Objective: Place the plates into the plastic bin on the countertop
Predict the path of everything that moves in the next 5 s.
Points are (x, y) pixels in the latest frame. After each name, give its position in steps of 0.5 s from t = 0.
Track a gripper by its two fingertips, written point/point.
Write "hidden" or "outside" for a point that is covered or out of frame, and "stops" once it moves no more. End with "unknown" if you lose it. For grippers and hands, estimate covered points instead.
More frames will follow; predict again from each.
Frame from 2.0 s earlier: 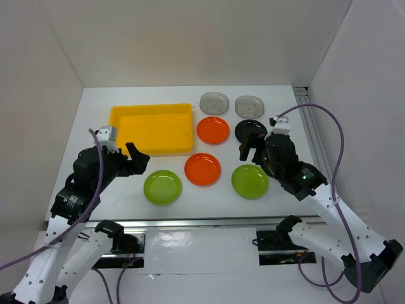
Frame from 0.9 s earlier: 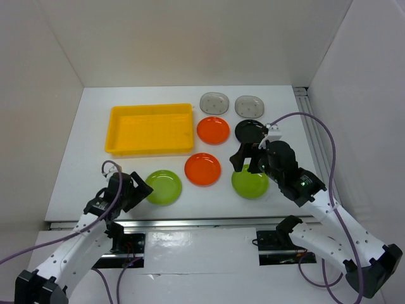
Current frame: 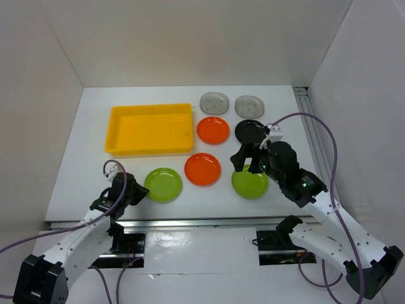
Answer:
green plate: (163, 185) (161, 163) (153, 124) (159, 126) (158, 130) stops
orange plate: (202, 169) (202, 169) (202, 169) (202, 169) (202, 169) (203, 169) (207, 169) (210, 170) (184, 121) (157, 119) (156, 126)
robot's left gripper: (145, 191)/(146, 190) (143, 173)/(144, 172) (137, 129)/(139, 127) (139, 130)/(147, 122) (154, 130)/(170, 121) (170, 180)/(186, 175) (189, 168)/(197, 165) (195, 171)/(195, 171) (159, 117)/(159, 116) (140, 121)/(140, 121) (137, 131)/(144, 123)

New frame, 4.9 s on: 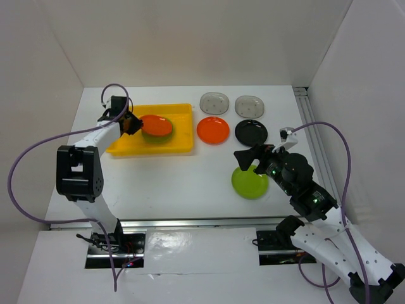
green plate: (250, 181) (250, 181) (250, 181) (251, 183) (239, 170) (197, 144) (154, 126) (156, 128) stops
robot's left gripper: (138, 128)/(141, 124) (140, 127)/(155, 115) (204, 177)/(221, 177) (231, 173)/(243, 173) (230, 175)/(231, 175) (156, 114)/(157, 113) (138, 128)/(140, 126) (137, 126)/(153, 114) (152, 141)/(171, 135) (147, 154)/(166, 150) (150, 158)/(170, 154)
robot's right gripper: (234, 151)/(253, 151) (233, 152)/(252, 152) (249, 136)/(270, 139) (255, 140)/(276, 143) (255, 140)/(276, 143) (250, 143)/(271, 145) (237, 149)/(257, 150) (223, 157)/(243, 158) (219, 145)/(234, 150) (218, 137)/(227, 141) (225, 136)/(225, 136)

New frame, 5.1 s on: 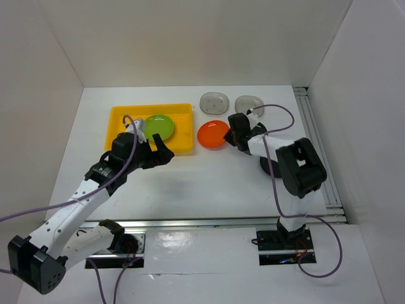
orange plate: (213, 134) (212, 115) (213, 125) (199, 124) (156, 112) (154, 122) (157, 127) stops
robot's left gripper: (154, 157)/(173, 153) (180, 144)/(196, 142) (190, 134)/(199, 132) (193, 131)/(193, 131) (141, 119)/(141, 119) (141, 127)/(142, 125) (142, 120)/(154, 105) (210, 138)/(226, 132) (232, 136)/(247, 130) (235, 138)/(241, 135) (235, 137)/(235, 137)
robot's right gripper: (228, 136)/(228, 136) (231, 117)/(231, 117) (234, 125)/(234, 125) (222, 131)/(236, 134) (229, 143)/(246, 147) (229, 145)/(246, 148) (231, 144)/(248, 148) (267, 125)/(286, 136) (275, 128)/(295, 138) stops

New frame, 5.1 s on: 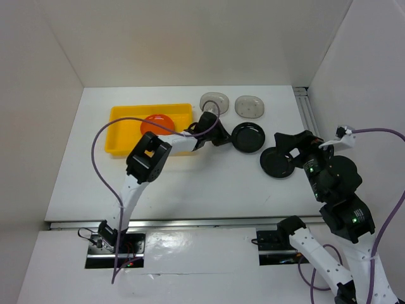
black plate: (248, 137) (217, 112) (157, 112) (156, 125) stops
black plate: (277, 162) (277, 162) (277, 162) (277, 162) (277, 162) (277, 162) (277, 162) (267, 165) (184, 90) (158, 121) (158, 127)
robot's left gripper: (232, 139)/(232, 139) (203, 110)/(204, 110) (142, 120)/(142, 120) (139, 133)/(147, 124) (191, 135)/(207, 131) (242, 158)/(257, 157) (260, 158)/(268, 157) (251, 159)/(251, 159) (167, 96)/(168, 96) (144, 131)/(144, 131) (142, 133)/(145, 131)
robot's right gripper: (276, 131)/(296, 139) (274, 133)/(293, 141) (268, 135)/(287, 142) (262, 136)/(281, 143) (268, 132)/(288, 140) (290, 130)/(310, 139) (291, 133)/(312, 142) (291, 135)/(311, 144) (277, 140)/(296, 148) (258, 141)/(277, 147) (247, 132)/(264, 139)

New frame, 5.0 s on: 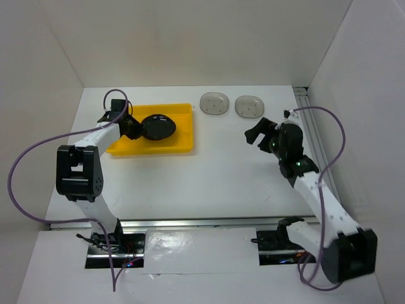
clear plate: (249, 107) (249, 107) (250, 108) (261, 118) (243, 140) (232, 144) (206, 126) (147, 112) (156, 125) stops
clear plate: (215, 103) (215, 103) (215, 103) (215, 103) (215, 103) (215, 103) (215, 103) (215, 103) (215, 104) (217, 109) (219, 132)
robot's left gripper: (142, 134)/(145, 131) (140, 138)/(155, 124) (134, 141)/(151, 129) (162, 153)/(180, 148) (200, 143)/(214, 139) (218, 149)/(221, 148) (189, 125)/(189, 125) (136, 121)/(136, 121) (134, 133)/(141, 125) (129, 134)/(144, 119) (173, 130)/(190, 123)
robot's right gripper: (247, 132)/(264, 139) (259, 112)/(272, 122) (262, 113)/(266, 116) (273, 125)/(273, 125) (261, 143)/(261, 143) (252, 147)/(252, 147) (241, 140)/(258, 147) (226, 116)/(241, 123) (225, 104)/(228, 106) (230, 111)/(230, 111) (235, 131)/(235, 131)

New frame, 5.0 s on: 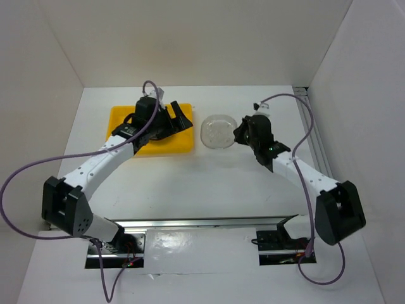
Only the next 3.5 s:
clear plate: (219, 132) (214, 141) (199, 127) (166, 118) (159, 120) (156, 122) stops
robot's left gripper: (173, 130)/(190, 123) (192, 135)/(202, 131) (189, 127)/(189, 127) (130, 124)/(130, 124) (139, 129)/(139, 129) (142, 121)/(142, 121) (137, 129)/(147, 116) (135, 125)/(149, 111)
robot's right gripper: (235, 131)/(235, 131) (230, 139)/(230, 139) (223, 135)/(241, 138) (231, 159)/(248, 164) (230, 158)/(246, 162) (226, 161)/(243, 163) stops

